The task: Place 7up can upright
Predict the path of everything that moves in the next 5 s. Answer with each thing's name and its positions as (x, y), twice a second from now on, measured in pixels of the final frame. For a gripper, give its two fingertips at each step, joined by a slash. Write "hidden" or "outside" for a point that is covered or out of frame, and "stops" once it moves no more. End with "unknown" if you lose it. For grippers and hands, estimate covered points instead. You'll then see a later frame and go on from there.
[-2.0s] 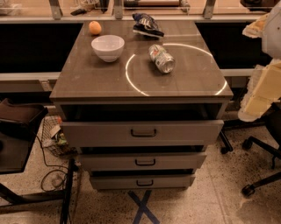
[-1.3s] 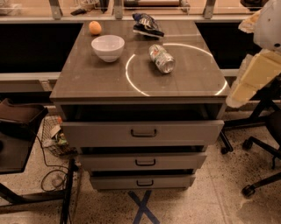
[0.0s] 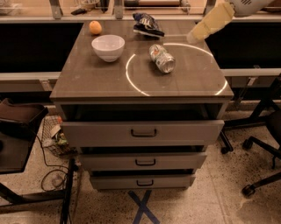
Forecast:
robot gripper with yellow fingers: (191, 39)/(229, 4) (178, 39)/(216, 14) (174, 39)/(211, 17) (166, 32)/(209, 20) (160, 31)/(205, 24) (153, 36)/(197, 26) (148, 44)/(190, 31) (147, 51)/(186, 38) (144, 56)/(183, 41) (142, 59)/(180, 42) (140, 62)/(178, 44)

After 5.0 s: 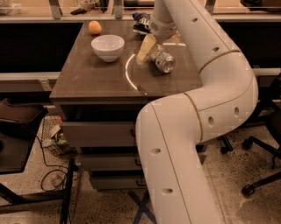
silver 7up can: (162, 59) (162, 59) (162, 59) (162, 59) (162, 59) (162, 59) (162, 59) (163, 58) (163, 56) (163, 56) (167, 51)
robot gripper with yellow fingers: (140, 62)/(178, 44) (140, 65)/(180, 47) (141, 65)/(181, 47) (141, 64)/(182, 47) (140, 65)/(181, 49) (141, 66)/(179, 51) (146, 67)/(178, 53) (153, 66)/(174, 56) (154, 64)/(173, 56) (155, 63)/(173, 55) (158, 60)/(176, 51)

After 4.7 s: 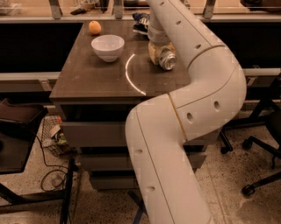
silver 7up can: (163, 56) (168, 49) (173, 44) (178, 39) (180, 32) (179, 29) (181, 29) (183, 30) (183, 33) (183, 38) (181, 42)
robot gripper with yellow fingers: (155, 63)/(173, 55) (160, 58)/(178, 49) (165, 53)/(184, 44) (169, 48)/(189, 38) (169, 42)/(191, 32) (168, 37)/(189, 28) (170, 36)/(187, 26) (173, 36)/(187, 25) (175, 40)/(185, 28) (176, 46)/(183, 32) (174, 49)/(180, 35)

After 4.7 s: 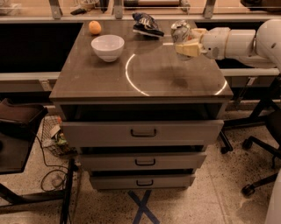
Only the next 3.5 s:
silver 7up can: (183, 40) (180, 43) (176, 45) (174, 47) (172, 50) (172, 53) stops
robot gripper with yellow fingers: (176, 48)/(182, 34) (173, 49)/(179, 36) (169, 51)/(176, 39) (167, 53)/(173, 42) (166, 56)/(171, 45) (165, 59)/(171, 47) (166, 56)/(172, 49) (164, 59)/(171, 50)

